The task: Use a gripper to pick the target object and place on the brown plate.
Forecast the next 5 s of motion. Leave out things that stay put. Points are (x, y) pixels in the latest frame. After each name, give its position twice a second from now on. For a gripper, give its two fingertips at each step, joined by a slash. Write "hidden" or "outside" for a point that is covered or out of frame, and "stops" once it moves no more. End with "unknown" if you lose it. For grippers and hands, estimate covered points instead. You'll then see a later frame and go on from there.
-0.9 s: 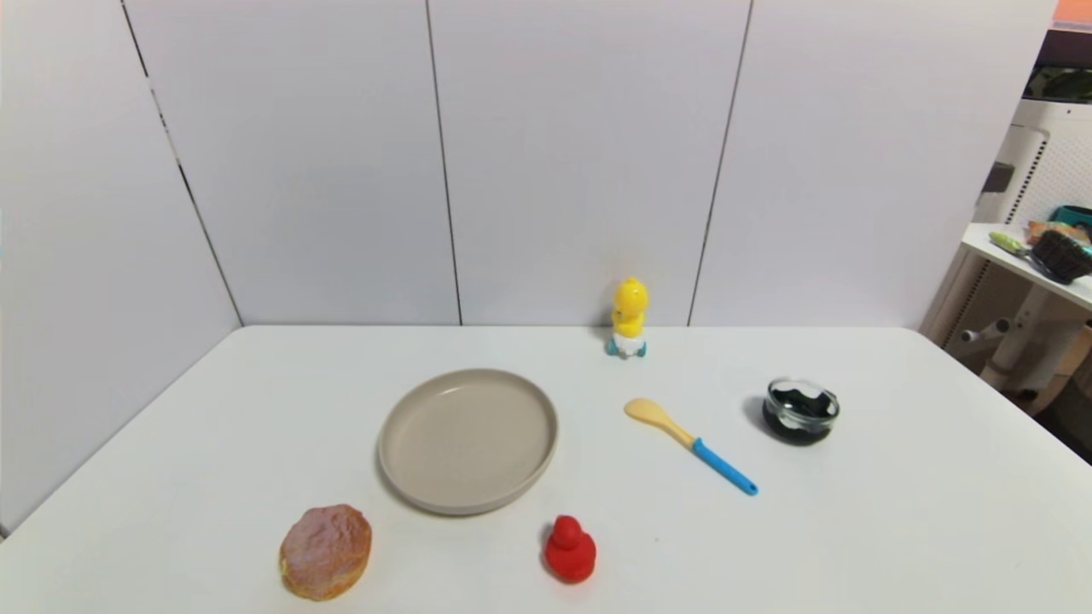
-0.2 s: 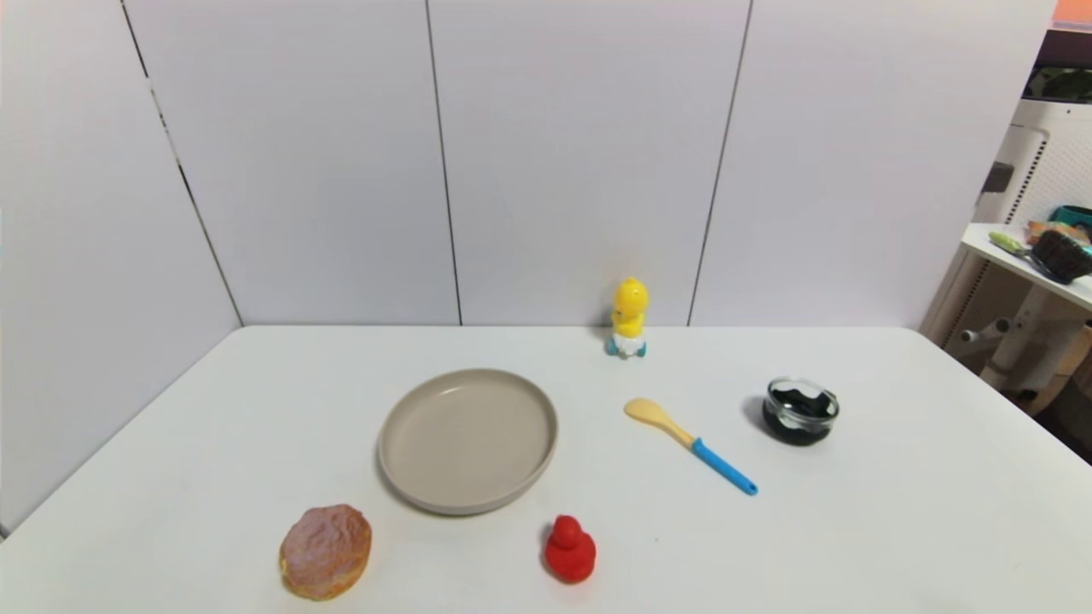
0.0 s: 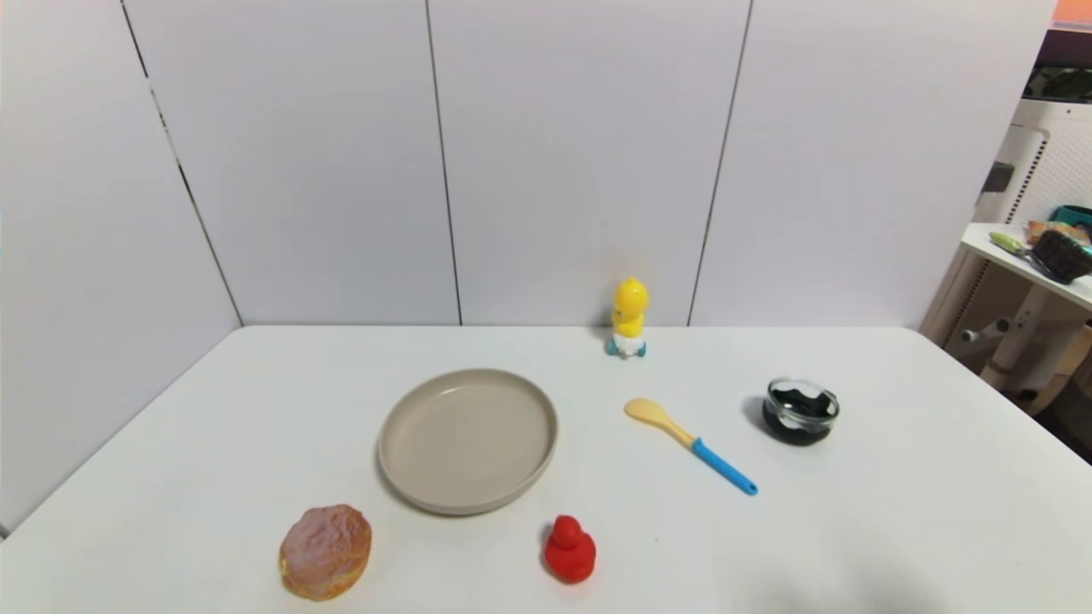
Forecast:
robot's right gripper: (1087, 437)/outside (742, 215)/(826, 187) (606, 301)/(670, 284) (618, 320)/(686, 320) (607, 313)/(669, 318) (592, 316)/(651, 317) (594, 315)/(651, 312) (604, 312)/(661, 310) (615, 311)/(646, 310) (624, 307)/(634, 306) (630, 306)/(641, 306)

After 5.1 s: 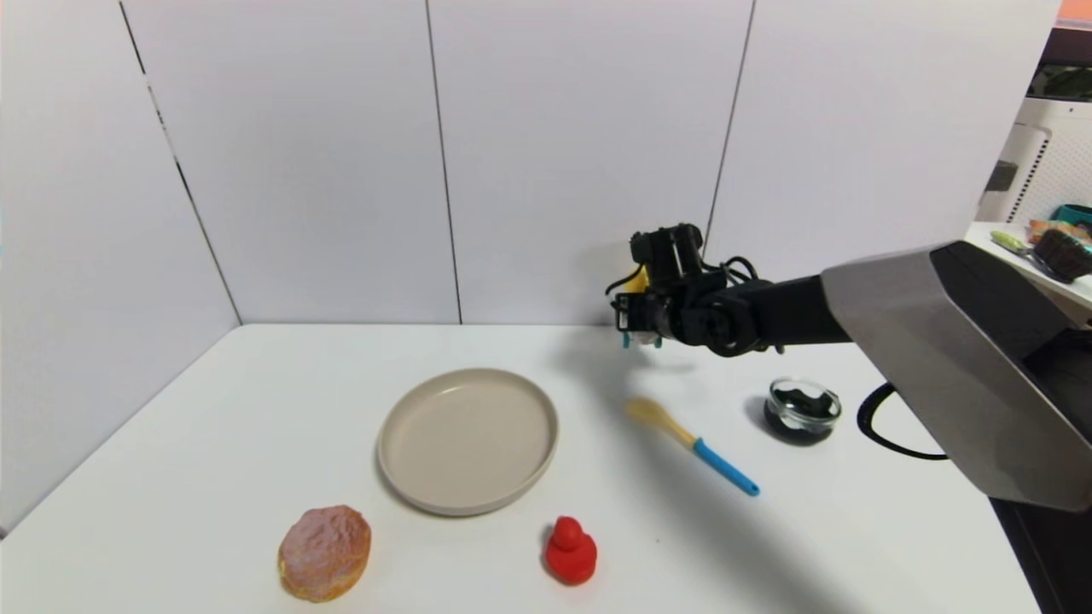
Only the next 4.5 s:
yellow duck toy on wheels: (642, 307) (581, 333) (521, 358) (473, 380) (473, 390) stops
robot's right gripper: (635, 308)/(646, 308) (598, 290)/(610, 289) (492, 323)/(505, 320) (468, 387)/(481, 382) (449, 410)/(491, 391) (488, 436)/(555, 400) (773, 448)/(863, 418) (1041, 550)/outside outside outside

